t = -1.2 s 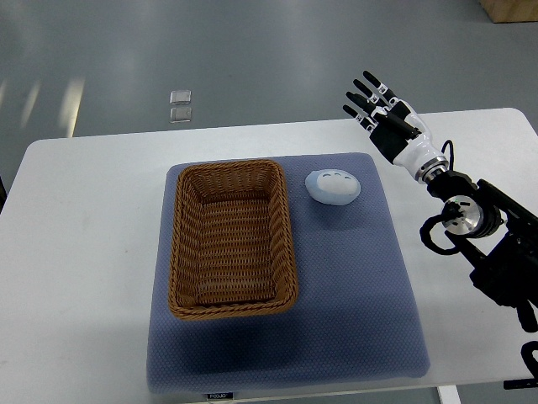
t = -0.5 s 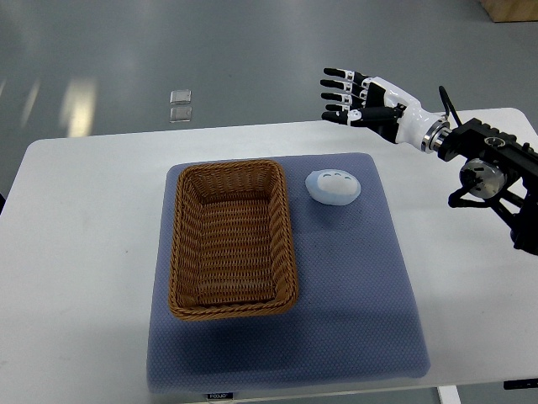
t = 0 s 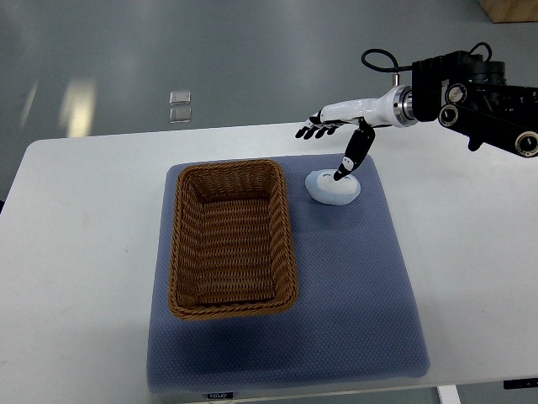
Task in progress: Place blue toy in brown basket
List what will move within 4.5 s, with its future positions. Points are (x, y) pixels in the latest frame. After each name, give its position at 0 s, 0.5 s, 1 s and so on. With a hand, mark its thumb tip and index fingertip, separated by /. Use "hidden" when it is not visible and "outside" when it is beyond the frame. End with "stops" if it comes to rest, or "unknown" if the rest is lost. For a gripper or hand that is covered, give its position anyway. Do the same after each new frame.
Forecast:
light blue plush toy: (333, 187) (333, 187) (333, 187) (322, 154) (311, 121) (268, 170) (224, 218) (215, 229) stops
black and white robot hand: (337, 177)/(298, 136) (340, 198)/(308, 156) (345, 207)/(319, 164) (332, 170)/(314, 129) (319, 132)/(310, 94) (277, 180)/(264, 145) (235, 228)/(218, 195) (264, 169)/(241, 149) (312, 83)/(283, 79) (353, 105)/(322, 100)

